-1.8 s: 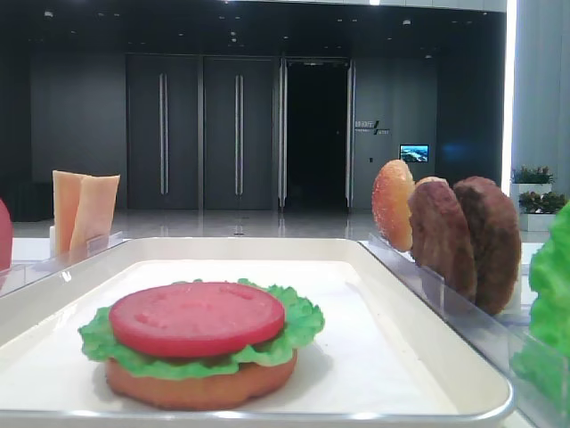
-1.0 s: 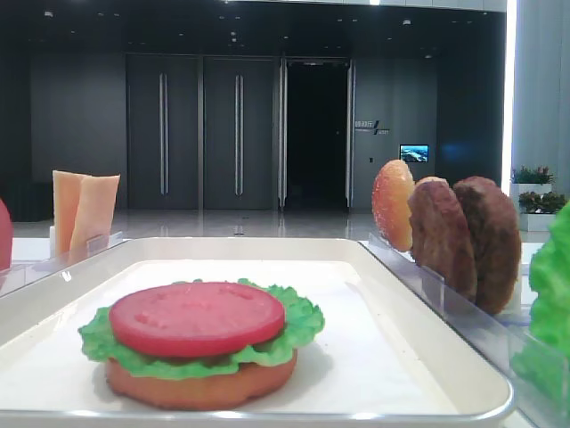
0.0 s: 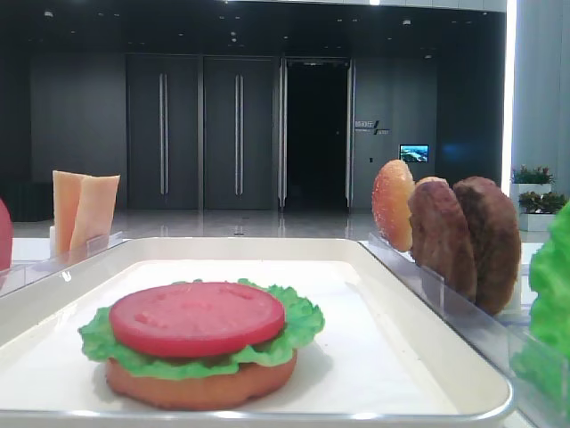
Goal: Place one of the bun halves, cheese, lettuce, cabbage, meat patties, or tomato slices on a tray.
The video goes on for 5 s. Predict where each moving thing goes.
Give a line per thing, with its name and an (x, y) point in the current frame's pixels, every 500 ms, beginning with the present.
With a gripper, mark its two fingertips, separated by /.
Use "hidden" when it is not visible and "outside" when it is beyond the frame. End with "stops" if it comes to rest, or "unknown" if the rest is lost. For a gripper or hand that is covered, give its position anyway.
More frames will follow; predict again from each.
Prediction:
robot's right gripper: outside outside outside outside outside outside (436, 87)/(500, 103) (384, 112)/(448, 129) (375, 149)/(436, 163) (377, 175)/(437, 186) (381, 188)/(441, 197)

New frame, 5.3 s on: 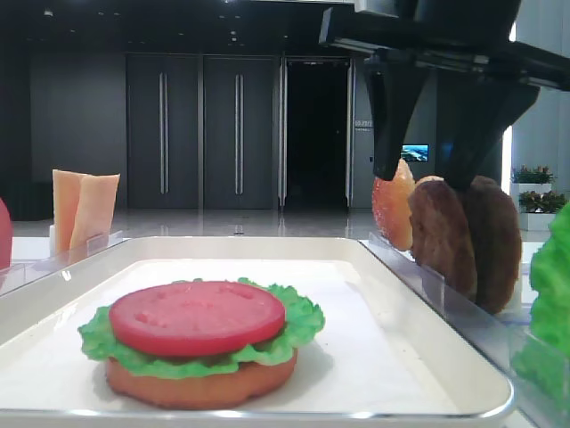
brown meat patty: (443, 244) (443, 244) (443, 244) (443, 244) (443, 244) (443, 244) (443, 244) (447, 243) (454, 242) (448, 192) (410, 76)
robot's right gripper: (385, 195)/(444, 203) (390, 195)/(448, 201) (390, 195)/(448, 201) (389, 195)/(448, 201) (389, 209)/(448, 215) (395, 229)/(452, 232) (409, 237)/(460, 237) (428, 242)/(449, 241) (433, 230)/(451, 230) (433, 188)/(451, 189) (393, 48)/(412, 56)

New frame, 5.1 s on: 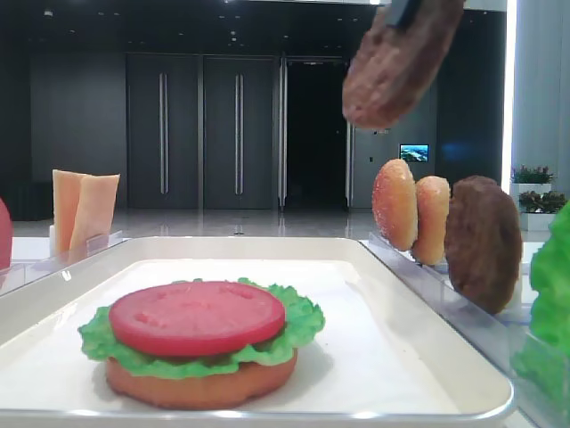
brown meat patty: (403, 55) (245, 23) (212, 51) (193, 150) (179, 217) (170, 250) (172, 264) (179, 274) (188, 291) (191, 302) (191, 302)
robot's right gripper: (379, 30)/(398, 41) outside/(269, 1) (208, 19)/(225, 43) (193, 133)/(210, 153) (182, 201)/(199, 220) (172, 233)/(189, 252) (173, 238)/(190, 257) (164, 207)/(223, 267) (196, 199)/(260, 252) (280, 128)/(339, 178) (480, 113)/(540, 147)

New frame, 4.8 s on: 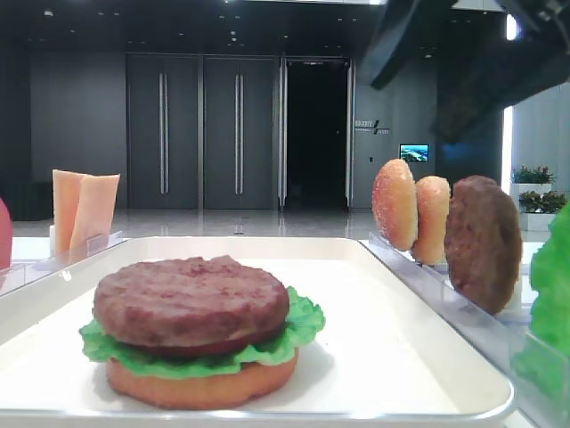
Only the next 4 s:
robot's right gripper: (383, 105)/(441, 147) outside outside stops

